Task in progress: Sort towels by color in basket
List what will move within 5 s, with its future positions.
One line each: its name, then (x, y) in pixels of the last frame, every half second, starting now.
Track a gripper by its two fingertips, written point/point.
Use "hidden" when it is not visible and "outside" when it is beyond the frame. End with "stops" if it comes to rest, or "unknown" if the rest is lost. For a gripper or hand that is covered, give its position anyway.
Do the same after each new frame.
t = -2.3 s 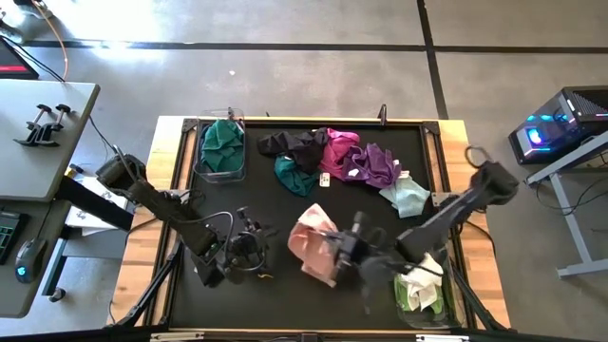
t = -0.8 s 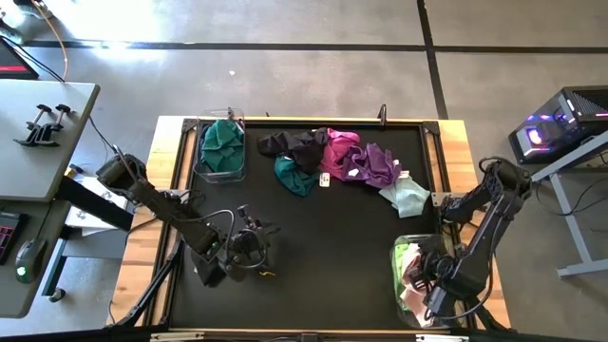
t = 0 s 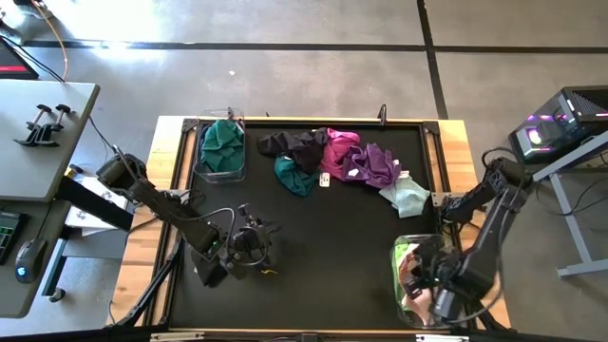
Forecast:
peach towel: (421, 285) (420, 284) (420, 282) (419, 280) (420, 270) (420, 263) stops
clear basket with light towels: (423, 281) (423, 281) (423, 280) (422, 278) (422, 267) (422, 257) stops
right gripper: (409, 293)/(404, 277) (411, 290)/(406, 277) (413, 288)/(409, 276) (413, 284)/(410, 273) (410, 278)/(407, 268) (411, 279)/(408, 270) (406, 278)/(403, 270) (404, 274)/(402, 266) (402, 270)/(400, 262) (401, 271)/(400, 264) (401, 277)/(399, 270)

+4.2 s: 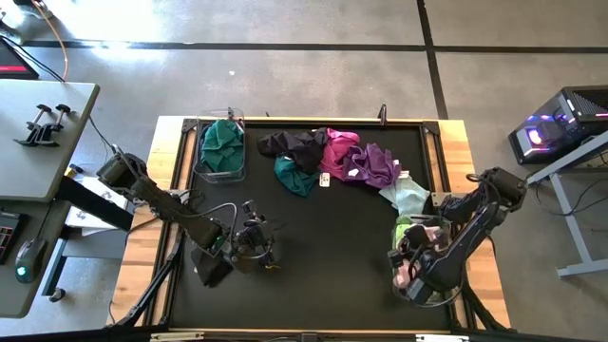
peach towel: (419, 264) (419, 264) (419, 265) (419, 265) (419, 266) (420, 267) (421, 276) (422, 289) stops
clear basket with light towels: (422, 258) (421, 258) (421, 258) (421, 259) (422, 260) (422, 262) (424, 272) (427, 284) stops
left gripper: (274, 259)/(285, 224) (274, 259)/(285, 224) (274, 259)/(285, 224) (274, 259)/(285, 224) (274, 259)/(285, 224) (274, 259)/(285, 224) (274, 259)/(285, 224) (274, 259)/(285, 224) (274, 259)/(285, 224) (286, 256)/(293, 220) (296, 220)/(299, 185)
right gripper: (401, 268)/(400, 260) (401, 274)/(400, 266) (401, 280)/(399, 272) (397, 274)/(394, 267) (389, 260)/(386, 253) (382, 246)/(378, 240) (380, 249)/(375, 244) (376, 258)/(371, 250) (349, 242)/(344, 223) (336, 226)/(335, 204) (334, 224)/(335, 202)

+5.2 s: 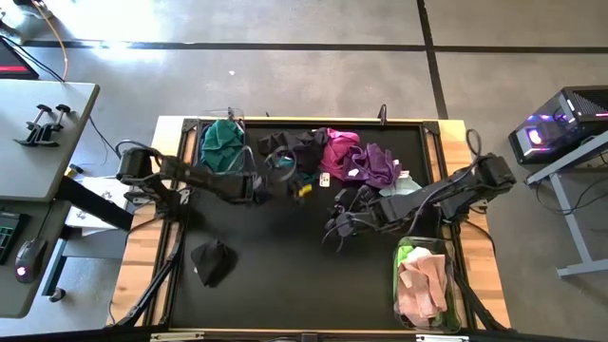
black towel: (294, 148) (294, 149) (295, 149) (289, 156) (264, 141) (229, 122) (227, 139) (225, 142) (224, 143) (223, 146) (223, 148)
left gripper: (299, 202)/(300, 167) (301, 187)/(299, 162) (303, 171)/(298, 157) (282, 171)/(279, 162) (256, 150)/(255, 145) (237, 127)/(235, 123) (237, 142)/(232, 134) (232, 144)/(221, 129) (235, 150)/(226, 139) (237, 154)/(232, 148) (240, 151)/(235, 146)
right gripper: (334, 224)/(336, 202) (329, 226)/(332, 204) (323, 228)/(328, 206) (321, 232)/(328, 212) stops

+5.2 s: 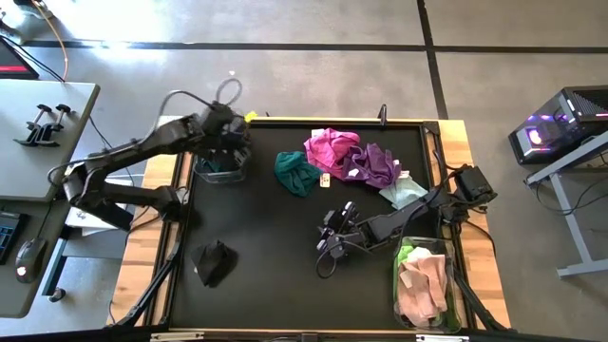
left gripper: (242, 149)/(237, 144) (248, 155)/(243, 151) (240, 156)/(235, 153) (240, 150)/(235, 146) (230, 151)/(225, 147) (234, 155)/(229, 151) (231, 155)/(226, 151) (228, 156)/(224, 152) (231, 155)/(226, 151) (236, 152)/(231, 148) (237, 151)/(232, 147)

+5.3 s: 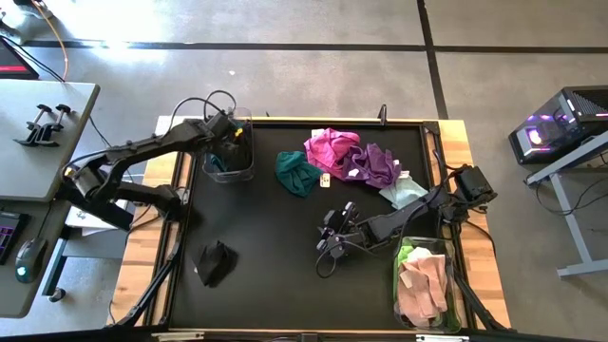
left gripper: (234, 152)/(229, 148) (235, 159)/(231, 155) (228, 158)/(223, 154) (230, 150)/(226, 146) (234, 159)/(230, 154) (235, 154)/(231, 149) (235, 147)/(230, 142) (251, 180)/(250, 157) (274, 211)/(276, 179) (289, 222)/(291, 189) (291, 223)/(294, 191)
right gripper: (319, 231)/(327, 212) (319, 231)/(327, 212) (319, 231)/(327, 212) (319, 231)/(327, 212) (319, 231)/(327, 212) (319, 231)/(327, 212) (319, 231)/(327, 212) (319, 231)/(327, 212) (327, 224)/(332, 202) (329, 196)/(331, 171) (322, 176)/(323, 157)

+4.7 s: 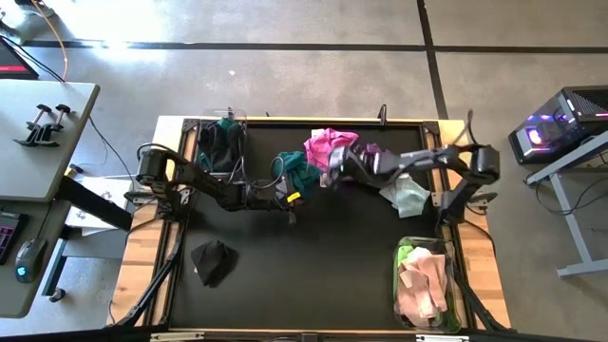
bright pink towel: (333, 152) (327, 153) (334, 146) (352, 146) (384, 198) (422, 280) (415, 294) (395, 280) (397, 272) (412, 272) (420, 270)
right gripper: (326, 181)/(328, 155) (319, 172)/(321, 158) (332, 157)/(333, 151) (363, 154)/(366, 148) (399, 207)/(401, 202) (446, 278)/(447, 272) (439, 294)/(440, 288) (411, 280)/(412, 275) (404, 273)/(405, 264) (414, 274)/(413, 262) (406, 276)/(405, 261)

